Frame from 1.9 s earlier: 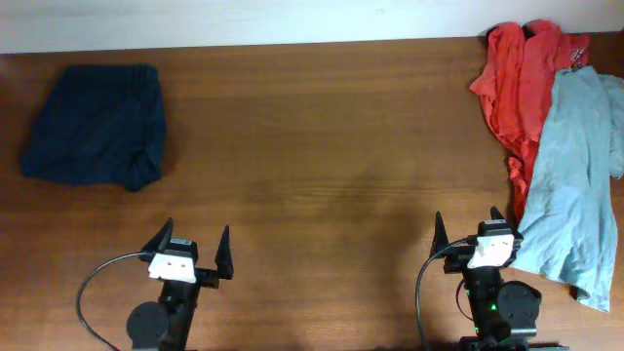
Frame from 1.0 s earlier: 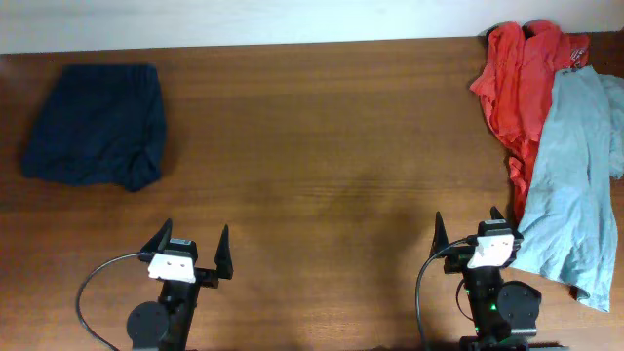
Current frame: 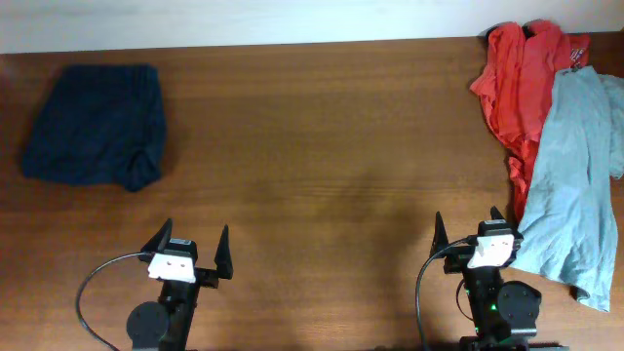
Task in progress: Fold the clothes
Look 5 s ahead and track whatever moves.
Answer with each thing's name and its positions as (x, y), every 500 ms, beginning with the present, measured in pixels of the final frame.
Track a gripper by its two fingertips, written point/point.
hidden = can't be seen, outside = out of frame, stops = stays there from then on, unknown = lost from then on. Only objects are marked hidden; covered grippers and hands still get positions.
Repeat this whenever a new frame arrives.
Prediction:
light blue T-shirt: (574, 187) (574, 187) (574, 187) (574, 187) (574, 187) (574, 187) (574, 187) (574, 187) (574, 185) (582, 144) (485, 148)
red T-shirt: (551, 141) (551, 141) (551, 141) (551, 141) (551, 141) (551, 141) (551, 141) (551, 141) (551, 141) (565, 161) (520, 156)
robot's left gripper: (170, 221)/(222, 226) (172, 221)/(223, 227) (172, 199)/(226, 211) (200, 110)/(245, 121) (234, 90)/(273, 96) (268, 98)/(309, 111) (299, 113)/(341, 132) (303, 114)/(344, 132) (304, 112)/(344, 130) (301, 80)/(346, 99) (241, 61)/(297, 79)
robot's right gripper: (439, 213)/(491, 208) (441, 210)/(494, 204) (458, 189)/(518, 181) (453, 109)/(511, 102) (460, 68)/(513, 72) (546, 86)/(588, 113) (556, 87)/(585, 108) (563, 109)/(579, 121) (578, 110)/(579, 110) outside (510, 21)/(510, 21)

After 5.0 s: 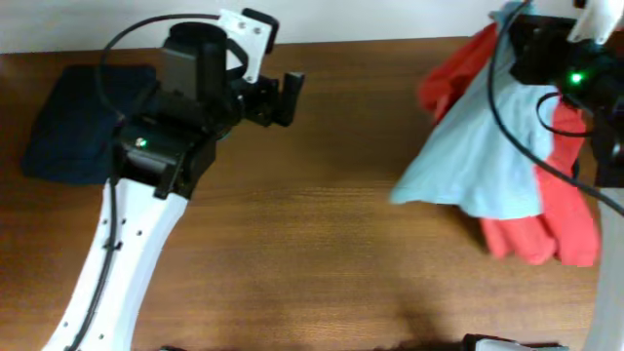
light blue T-shirt: (485, 148) (507, 130) (577, 156) (541, 138) (541, 138) (541, 138) (545, 138) (498, 130) (438, 120) (378, 109) (369, 120)
red T-shirt: (520, 156) (517, 163) (538, 163) (529, 172) stops
robot's left gripper: (241, 61)/(297, 79) (236, 71)/(292, 89) (240, 72)/(294, 90) (244, 75)/(297, 92) (244, 76)/(297, 92) (245, 76)/(297, 93) (251, 81)/(301, 96) (213, 55)/(268, 67) (149, 66)/(212, 71) (167, 93)/(221, 99) (165, 92)/(219, 97)
robot's right gripper: (510, 21)/(510, 21) (571, 18)/(571, 18) outside outside (572, 87)/(596, 109) (557, 118)/(570, 133) (571, 109)/(571, 110) outside (411, 5)/(411, 5) outside outside

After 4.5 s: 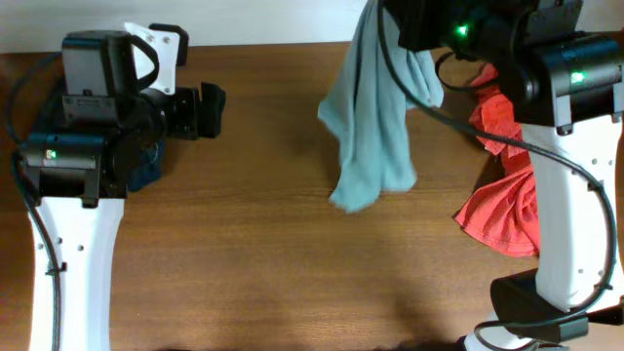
light blue T-shirt: (378, 109) (369, 120) (360, 130) (373, 132) (389, 128) (392, 126) (392, 126) (392, 126) (392, 126) (391, 125) (386, 118)
robot's left gripper: (167, 93)/(221, 99) (165, 92)/(219, 97) (157, 91)/(213, 95) (170, 112)/(222, 116) (273, 132)/(312, 158) (337, 136)/(364, 168) (356, 149)/(376, 178) (364, 156)/(382, 184) (354, 161)/(369, 184) (349, 168)/(349, 168) (318, 94)/(318, 94)
robot's right gripper: outside outside outside (404, 28)/(406, 29) (431, 34)/(433, 35) (433, 36)/(435, 36) (432, 36)/(434, 36) (439, 39)/(442, 40) stops

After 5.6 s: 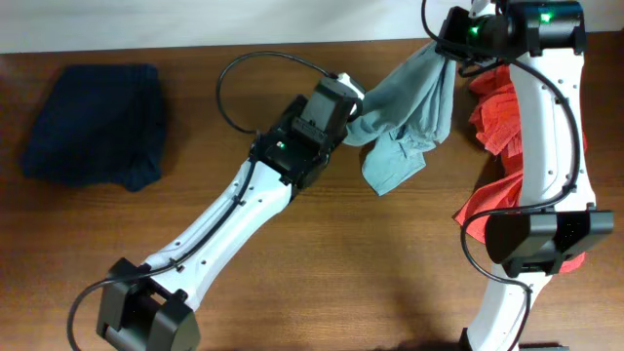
light blue T-shirt: (385, 119) (384, 134) (378, 134) (362, 112) (338, 104) (300, 128) (265, 154) (257, 153) (253, 152) stops
robot's left gripper: (311, 107)/(311, 107) (320, 128)/(320, 128) (318, 125)/(318, 125) (242, 53)/(242, 53) (217, 37)/(217, 37) (181, 35)/(181, 35) (180, 34)/(180, 34) (142, 31)/(142, 31) (124, 32)/(124, 32) (119, 33)/(119, 33) (125, 36)/(125, 36)
robot's right gripper: (439, 44)/(441, 45) (439, 46)/(441, 47) (440, 47)/(442, 48) (485, 54)/(487, 56) (478, 71)/(480, 72) (452, 90)/(461, 92) (393, 129)/(404, 129) (362, 170)/(372, 169) (311, 198)/(324, 189) (268, 216)/(284, 208) (263, 224)/(279, 214)

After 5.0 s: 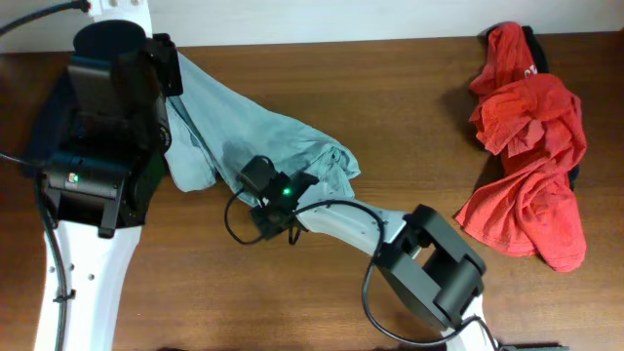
light blue T-shirt: (249, 152) (249, 152) (249, 152) (251, 149) (274, 132) (307, 114) (312, 129) (328, 173) (339, 196) (326, 205) (335, 162)
robot's left gripper: (125, 36)/(125, 36) (125, 36)/(125, 36) (126, 36)/(126, 36) (126, 37)/(126, 37) (130, 35)/(130, 35) (102, 21)/(102, 21) (8, 48)/(8, 48) (51, 61)/(51, 61) (33, 92)/(33, 92) (13, 120)/(13, 120) (145, 51)/(145, 51)
robot's right gripper: (263, 224)/(279, 214) (262, 217)/(279, 209) (268, 210)/(269, 209) (298, 203)/(298, 203) (387, 98)/(387, 98) (505, 27)/(505, 27) (601, 27)/(602, 27) outside outside outside (526, 48)/(526, 48)

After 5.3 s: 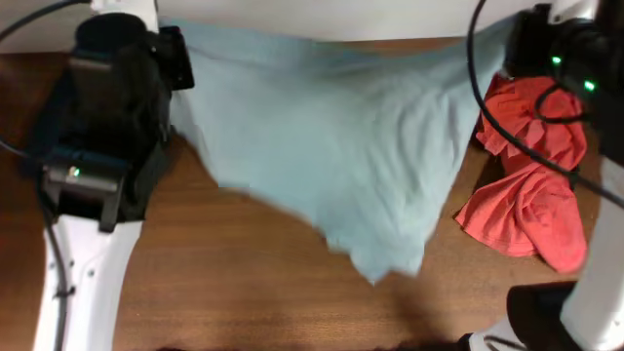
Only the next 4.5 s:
light blue T-shirt: (341, 137) (307, 111) (327, 239) (341, 190) (331, 151) (329, 158) stops
robot's left gripper: (142, 27)/(142, 27) (25, 63)/(25, 63) (18, 93)/(18, 93) (87, 45)/(87, 45) (162, 51)/(162, 51) (194, 64)/(194, 64) (206, 57)/(206, 57) (184, 51)/(227, 50) (176, 56)/(227, 59) (158, 103)/(215, 102)
robot's right gripper: (527, 17)/(527, 17) outside outside (575, 17)/(576, 17) (471, 10)/(472, 10) (424, 27)/(424, 27) (413, 34)/(414, 34) (405, 30)/(447, 31) (424, 48)/(473, 51) (441, 66)/(495, 71)

